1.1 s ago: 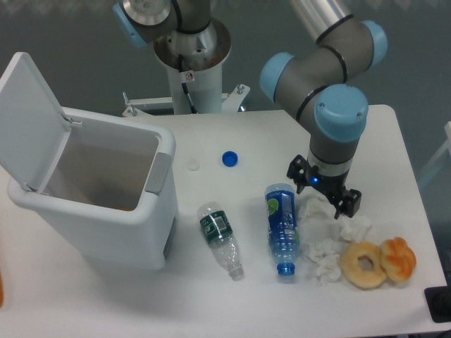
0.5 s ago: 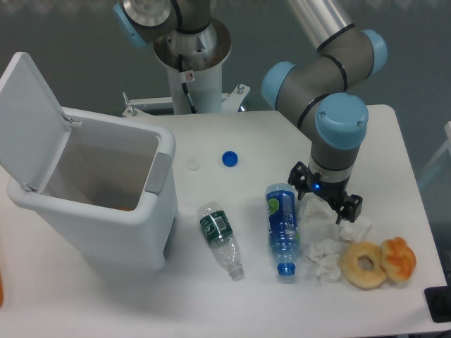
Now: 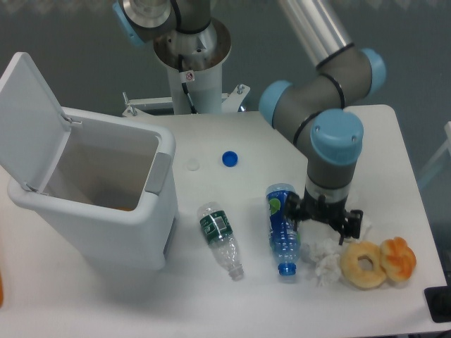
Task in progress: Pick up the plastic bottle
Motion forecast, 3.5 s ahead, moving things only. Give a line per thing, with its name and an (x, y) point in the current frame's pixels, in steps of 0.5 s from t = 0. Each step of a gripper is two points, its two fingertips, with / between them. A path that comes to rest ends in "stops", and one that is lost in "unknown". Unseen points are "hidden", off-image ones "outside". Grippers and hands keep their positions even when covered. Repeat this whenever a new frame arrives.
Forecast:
blue plastic bottle: (282, 228) (282, 228) (282, 228) (282, 228) (283, 228) (286, 228) (297, 228) (308, 228)
gripper: (338, 240)/(297, 228) (339, 271)/(296, 270) (322, 274)/(282, 271) (311, 268)/(272, 263) (304, 270)/(267, 265) (291, 271)/(279, 269) (298, 272)/(288, 270) (321, 268)/(316, 267)

